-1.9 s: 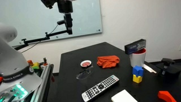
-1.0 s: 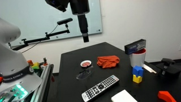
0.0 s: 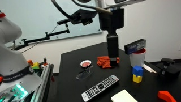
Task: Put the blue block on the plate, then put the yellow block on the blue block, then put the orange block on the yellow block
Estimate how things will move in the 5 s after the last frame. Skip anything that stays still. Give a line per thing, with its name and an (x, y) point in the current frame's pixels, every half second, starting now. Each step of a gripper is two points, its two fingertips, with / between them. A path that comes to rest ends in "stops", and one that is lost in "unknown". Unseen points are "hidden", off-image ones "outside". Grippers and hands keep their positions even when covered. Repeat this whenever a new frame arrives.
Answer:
blue star block: (138, 71) (138, 71) (138, 71) (138, 71) (138, 71) (138, 71) (137, 69) (137, 67) (134, 65) (125, 63) (116, 61)
gripper: (114, 66)/(112, 55) (121, 73)/(117, 61) (135, 75)/(128, 62) (142, 74)/(134, 62) (144, 75)/(135, 63) (145, 77)/(136, 65) (142, 76)/(138, 70) (142, 75)/(139, 70) (140, 66)/(137, 62) (126, 62)/(124, 59) (119, 63)/(116, 61)

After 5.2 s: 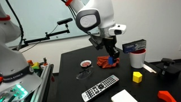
blue star block: (112, 61) (101, 59) (90, 57) (86, 57) (86, 58) (85, 59) (85, 60) (85, 62) stops
gripper: (115, 62)/(112, 59) (102, 57)/(100, 55) (93, 58)/(90, 57) (89, 57)/(86, 56) (89, 57)/(86, 57) (89, 59)/(86, 58) (88, 60)/(85, 60) (88, 61)/(84, 60) (90, 60)/(82, 59) (104, 55)/(94, 53) (129, 65)/(116, 60)

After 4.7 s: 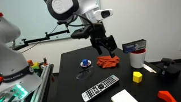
yellow pentagon block: (137, 77) (137, 77) (137, 77) (137, 77) (138, 78) (138, 78) (138, 78) (120, 64) (103, 52) (96, 53) (89, 53)
gripper: (113, 57)/(101, 54) (136, 69)/(122, 63) (146, 77)/(132, 69) (146, 79)/(134, 70) (142, 80)/(135, 74) (143, 81)/(134, 73) (141, 80)/(135, 75) (129, 64)/(123, 61) (100, 52)/(96, 50) (87, 52)/(83, 51) (88, 51)/(84, 50)

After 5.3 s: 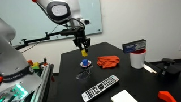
yellow pentagon block: (84, 53) (84, 55) (83, 57) stops
gripper: (87, 52)/(83, 52) (87, 54)/(82, 54) (86, 56)/(81, 56) (86, 57)/(82, 57) (87, 57)/(82, 57) (88, 57)/(81, 56) (91, 54)/(81, 54) (110, 49)/(97, 49) (140, 71)/(123, 63) (178, 89)/(153, 74) outside/(161, 81)

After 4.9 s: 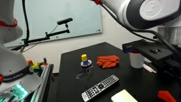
orange arch block: (167, 97) (167, 97) (167, 97) (167, 97) (167, 97) (165, 93) (149, 73) (115, 52) (90, 49) (83, 49) (82, 50)
gripper: outside/(161, 80) outside/(162, 84) outside/(161, 88) outside/(160, 89) outside/(159, 91) outside/(160, 93) (156, 76)/(145, 68) (119, 55)/(112, 51) (91, 51)/(85, 49) (87, 49)/(80, 48) (85, 51)/(79, 50)

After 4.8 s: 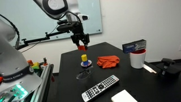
orange arch block: (83, 48) (81, 51) (81, 53) (82, 54) stops
gripper: (86, 49)/(80, 49) (85, 52)/(78, 52) (85, 54)/(79, 53) (86, 55)/(79, 54) (86, 55)/(79, 55) (86, 55)/(79, 55) (87, 55)/(78, 54) (88, 53)/(79, 52) (97, 44)/(88, 43) (105, 47)/(97, 44) (111, 52)/(103, 47)

